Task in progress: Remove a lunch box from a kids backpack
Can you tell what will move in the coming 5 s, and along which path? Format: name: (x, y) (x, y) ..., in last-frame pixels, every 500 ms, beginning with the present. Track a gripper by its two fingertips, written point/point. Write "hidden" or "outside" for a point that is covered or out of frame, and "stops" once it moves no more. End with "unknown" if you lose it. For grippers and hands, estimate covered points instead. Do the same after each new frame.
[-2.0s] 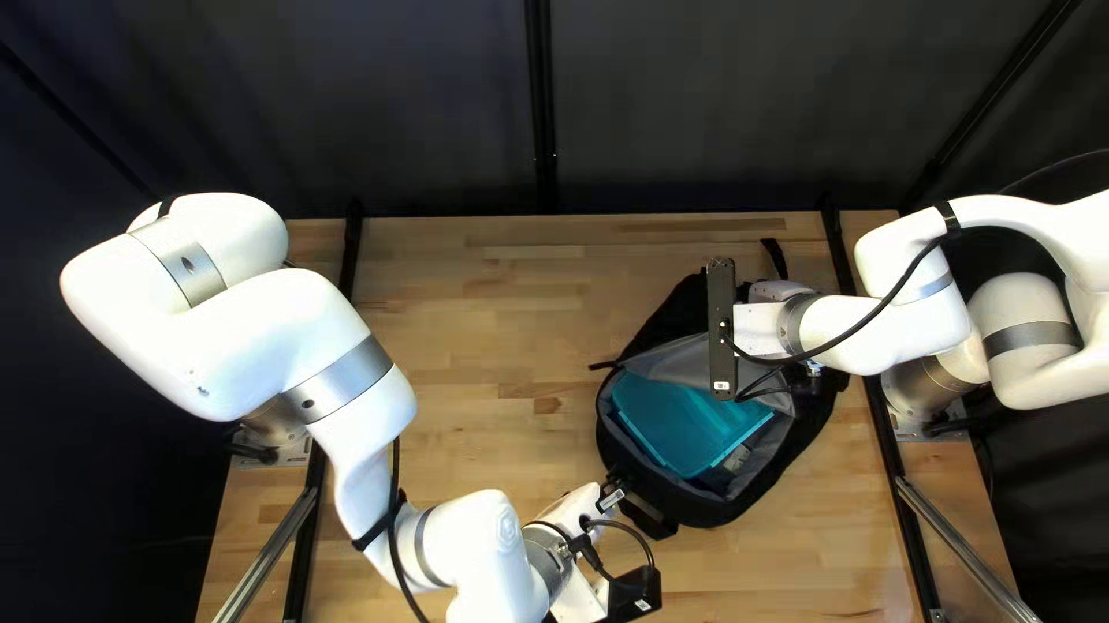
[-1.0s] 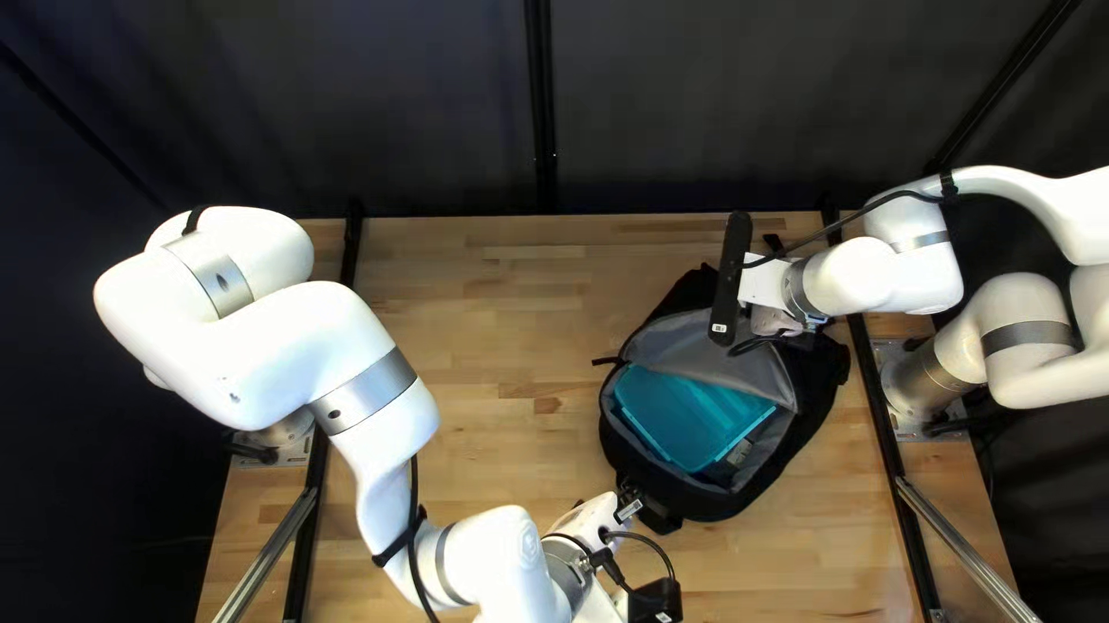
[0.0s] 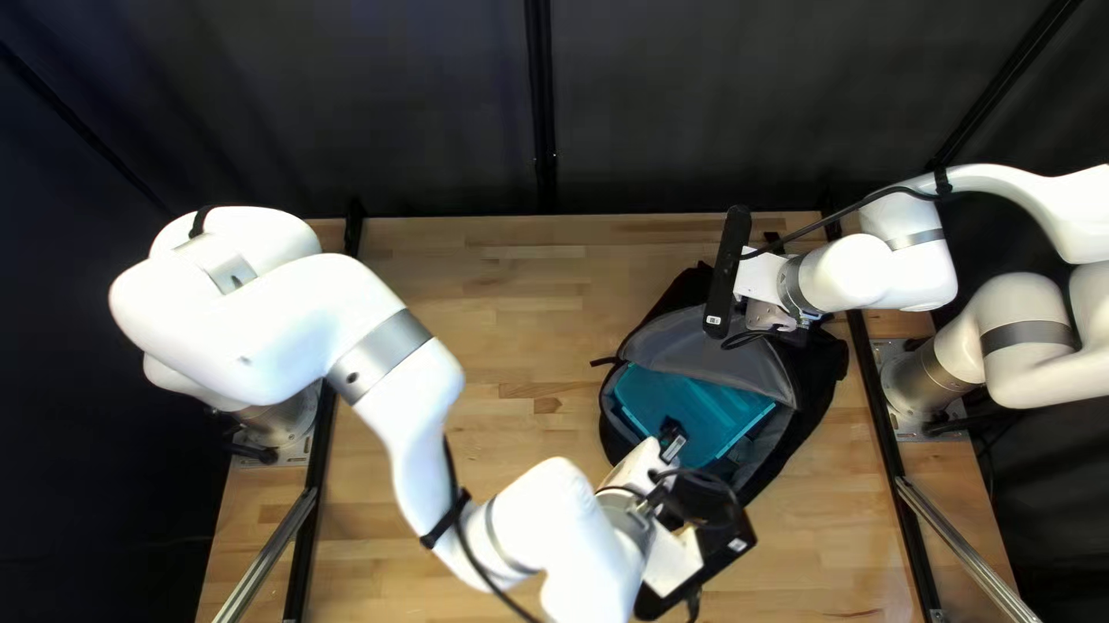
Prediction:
robot's left gripper: (671, 426)/(627, 468) (676, 404)/(637, 446) (667, 398)/(632, 439) (655, 416)/(620, 456) (659, 409)/(624, 448) (667, 405)/(629, 443) (673, 396)/(636, 432) (662, 399)/(627, 433) stops

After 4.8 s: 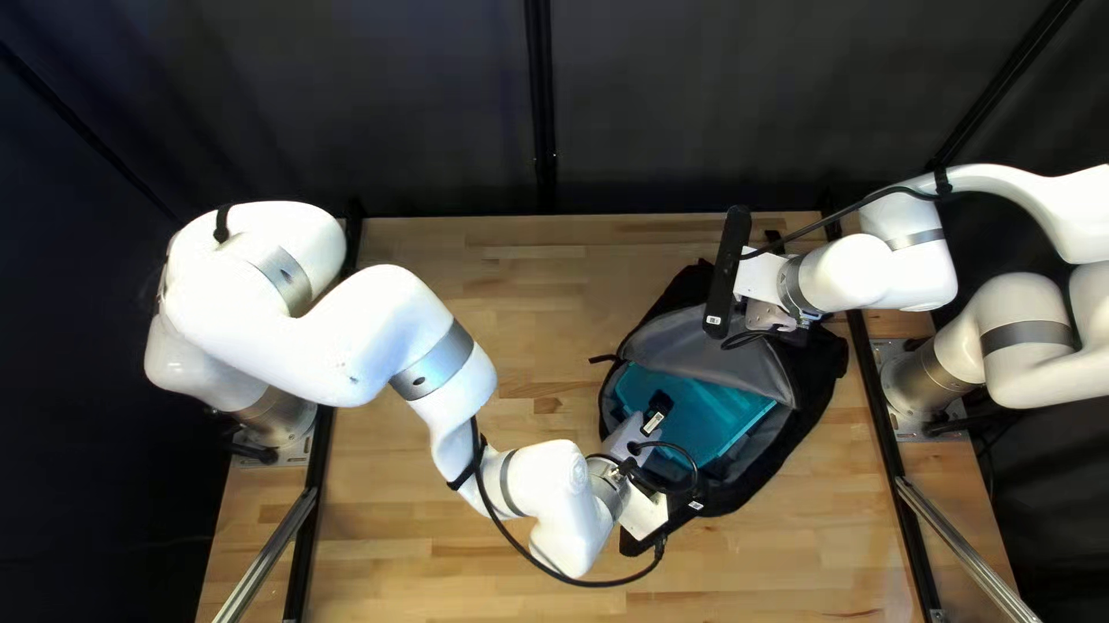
teal lunch box: (695, 405) (696, 406) (698, 407) (687, 411) (673, 416) (659, 421) (630, 430) (584, 428) (528, 386) (509, 341) (495, 299)
robot's left gripper: (660, 397)/(626, 428) (655, 399)/(632, 421) (644, 417)/(644, 417) (638, 423)/(638, 423) (630, 428)/(630, 428) (620, 428)/(620, 428) (593, 440)/(593, 440) (546, 447)/(546, 447) (481, 416)/(481, 416) (474, 361)/(474, 361) (454, 335)/(454, 335)

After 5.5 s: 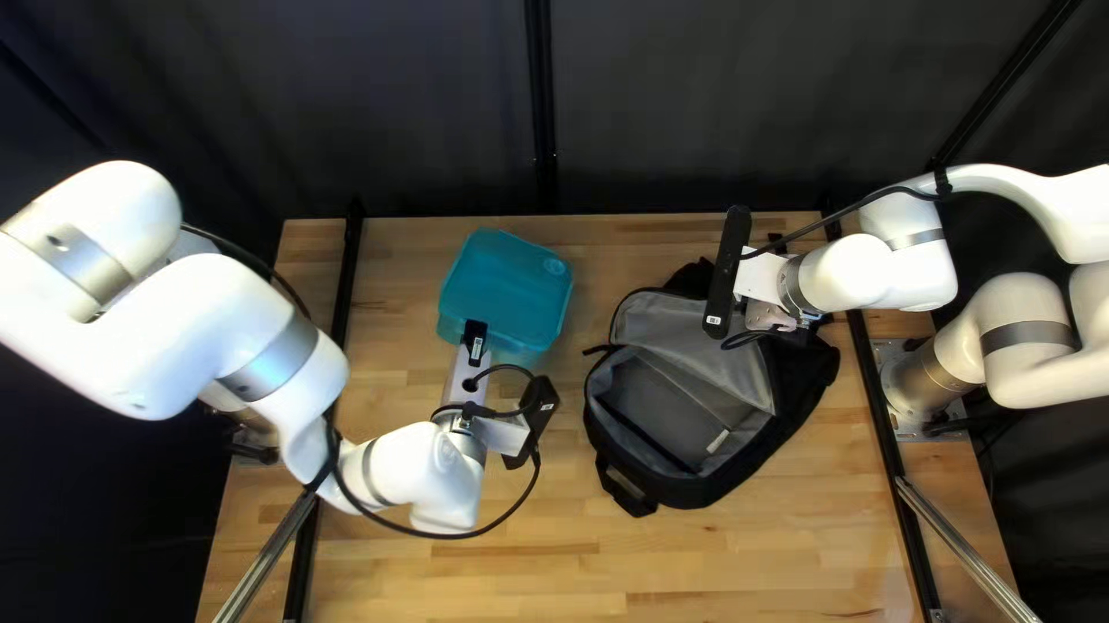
robot's left gripper: (473, 332)/(473, 332) (467, 338)/(467, 338) (469, 349)/(469, 350) (477, 352)/(470, 393) (490, 338)/(472, 389) (510, 339)/(470, 399) (517, 357)/(466, 418) stops
robot's right gripper: (742, 302)/(742, 302) (742, 302)/(742, 302) (742, 302)/(742, 302) (742, 302)/(742, 302) (742, 302)/(742, 302) (742, 302)/(742, 302) (742, 302)/(742, 302) (742, 302)/(742, 302) (739, 328)/(751, 273) (728, 344)/(741, 289) (737, 350)/(752, 290)

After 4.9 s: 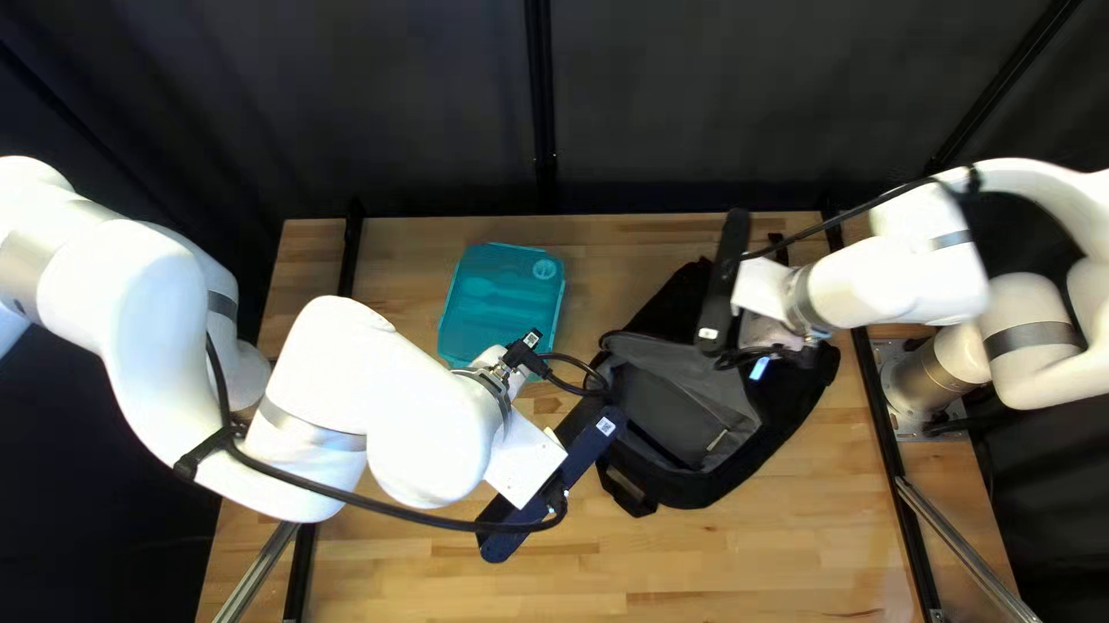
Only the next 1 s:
robot's right gripper: (728, 353)/(742, 294) (754, 344)/(771, 282) (754, 329)/(769, 267)

